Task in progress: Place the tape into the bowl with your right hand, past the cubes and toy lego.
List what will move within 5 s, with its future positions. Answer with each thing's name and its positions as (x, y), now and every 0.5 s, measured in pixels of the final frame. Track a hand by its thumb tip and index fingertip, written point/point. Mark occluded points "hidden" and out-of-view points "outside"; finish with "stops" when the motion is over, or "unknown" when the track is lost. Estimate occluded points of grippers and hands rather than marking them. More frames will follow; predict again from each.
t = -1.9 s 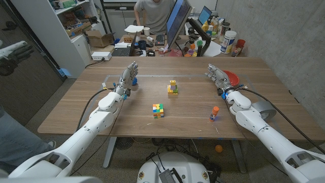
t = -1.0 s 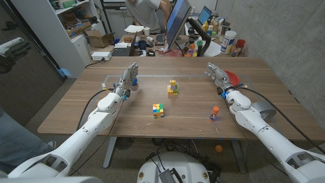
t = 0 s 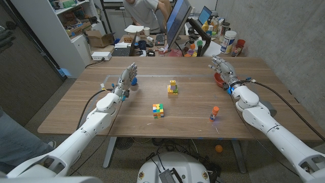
white paper cup: (147, 32) (147, 32) (147, 32) (147, 31) (147, 30) (144, 19) (139, 6) (136, 1) stops
left robot hand: (128, 69)/(134, 63) (128, 67)/(134, 60) (128, 66)/(134, 59) (129, 65)/(135, 58) (130, 64)/(137, 57) (131, 62)/(138, 56) (132, 62)/(139, 55) (134, 62)/(140, 55) (135, 61)/(141, 54) (136, 60)/(142, 53) (138, 59)/(144, 53)
right robot hand: (208, 66)/(213, 57) (209, 64)/(214, 53) (210, 62)/(214, 50) (214, 62)/(217, 50) (220, 64)/(223, 52) (226, 67)/(230, 53) (232, 69)/(236, 54) (240, 71)/(242, 56) (246, 74)/(245, 60) (249, 79)/(248, 64) (250, 82)/(248, 67)

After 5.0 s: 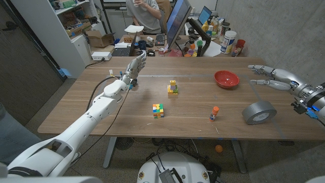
white paper cup: (137, 2) (142, 15) (147, 26) (149, 32) stops
right robot hand: (250, 82)/(248, 67) (254, 86)/(249, 71) (258, 91)/(250, 75) (261, 96)/(251, 79) (264, 99)/(251, 82) (268, 103)/(252, 85) (266, 106)/(252, 88) (264, 110)/(252, 91) (261, 113)/(252, 94) (259, 116)/(251, 98) (258, 116)/(250, 101)

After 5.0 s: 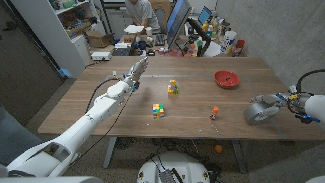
grey duct tape roll: (261, 113) (257, 114) (256, 113) (255, 110) (257, 106) (255, 101) (252, 95) (248, 88) (243, 83) (238, 78) (234, 74)
left robot hand: (140, 63)/(147, 57) (140, 63)/(146, 57) (140, 63)/(146, 57) (140, 63)/(146, 57) (139, 62)/(146, 56) (137, 61)/(144, 55) (134, 59)/(141, 53) (131, 57)/(138, 51) (128, 57)/(134, 51) (125, 57)/(132, 51) (124, 57)/(131, 51)
right robot hand: (258, 116)/(250, 101) (257, 116)/(252, 102) (255, 115)/(252, 100) (255, 112)/(252, 97) (256, 109)/(254, 93) (255, 103)/(253, 87) (252, 96)/(250, 81) (249, 90)/(246, 75) (244, 84)/(241, 70) (238, 80)/(236, 65) (234, 77)/(232, 61)

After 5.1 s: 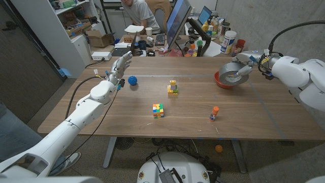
grey duct tape roll: (234, 74) (232, 71) (231, 69) (230, 67) (227, 65) (226, 65) (227, 65) (228, 67) (228, 69) (227, 71) (227, 73)
right robot hand: (234, 76)/(232, 61) (233, 73)/(230, 59) (231, 71)/(228, 56) (229, 68)/(226, 53) (227, 67)/(224, 52) (226, 67)/(223, 51) (227, 67)/(224, 52) (228, 68)/(225, 54) (227, 70)/(224, 56) (227, 71)/(224, 58) (226, 72)/(224, 60)
gloved human hand: outside outside outside (3, 46)/(11, 43) (6, 46)/(15, 43) (11, 47)/(21, 45) (19, 49)/(30, 48) (26, 51)/(36, 51) (31, 54)/(40, 54) (34, 55)/(43, 55) (36, 57)/(45, 57)

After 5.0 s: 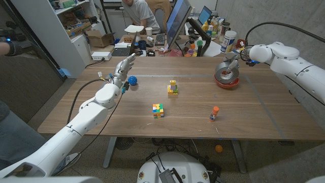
gloved human hand: (37, 57)/(45, 57) (38, 60)/(46, 59) (39, 61)/(47, 60) (38, 61)/(49, 59) (36, 64)/(53, 59) (33, 66)/(56, 58) (29, 66)/(55, 57) (24, 64)/(54, 53) (22, 57)/(51, 47) (23, 44)/(42, 40) (24, 30)/(34, 32)

